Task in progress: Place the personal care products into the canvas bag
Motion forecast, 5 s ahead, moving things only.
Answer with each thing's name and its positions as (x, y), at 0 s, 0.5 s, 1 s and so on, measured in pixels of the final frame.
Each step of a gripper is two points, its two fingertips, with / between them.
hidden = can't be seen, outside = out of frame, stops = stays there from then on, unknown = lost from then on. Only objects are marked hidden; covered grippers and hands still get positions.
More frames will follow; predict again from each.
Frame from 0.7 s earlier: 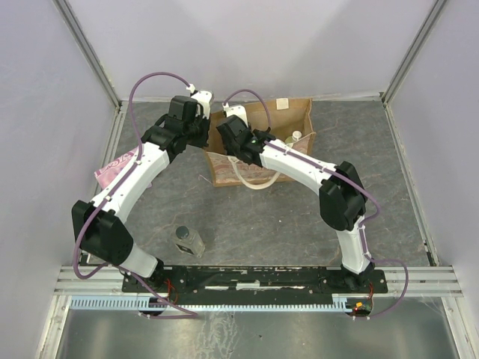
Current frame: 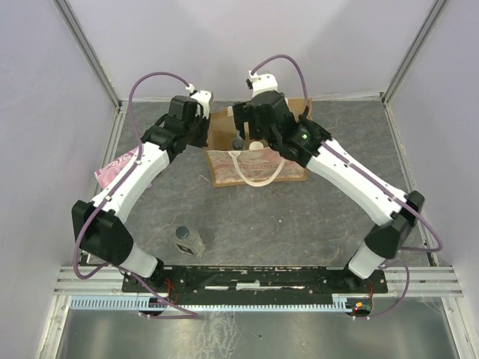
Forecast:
clear bottle with dark cap: (189, 241) (189, 241) (189, 241) (189, 241) (189, 241) hidden (240, 210) (252, 156) (232, 133) (227, 124) (221, 128)
robot's right gripper: (238, 126)/(265, 119) (216, 203)/(236, 182) (184, 237)/(201, 212) (181, 250)/(196, 225) (178, 246)/(189, 224) (182, 241)/(189, 228) (229, 206)/(241, 196) (257, 141)/(275, 137) (226, 117)/(241, 113) (232, 101)/(247, 100) (221, 113)/(235, 114)

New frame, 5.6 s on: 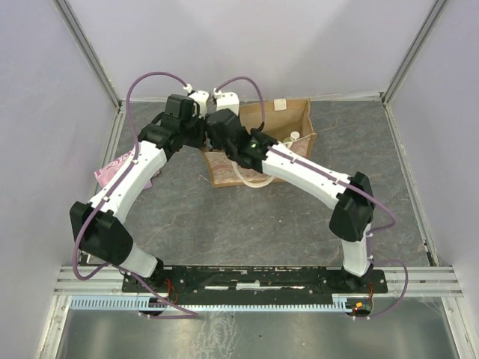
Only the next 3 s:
robot's left gripper: (206, 138)/(206, 138) (204, 138)/(204, 138) (203, 137)/(203, 137) (205, 138)/(205, 138) (193, 125)/(218, 130) (170, 96)/(197, 96) (147, 112)/(172, 106)
robot's right gripper: (210, 134)/(224, 132) (210, 139)/(224, 136) (206, 134)/(227, 130) (225, 109)/(248, 107) (301, 93)/(327, 92) (339, 104)/(363, 106) (342, 117)/(366, 120)

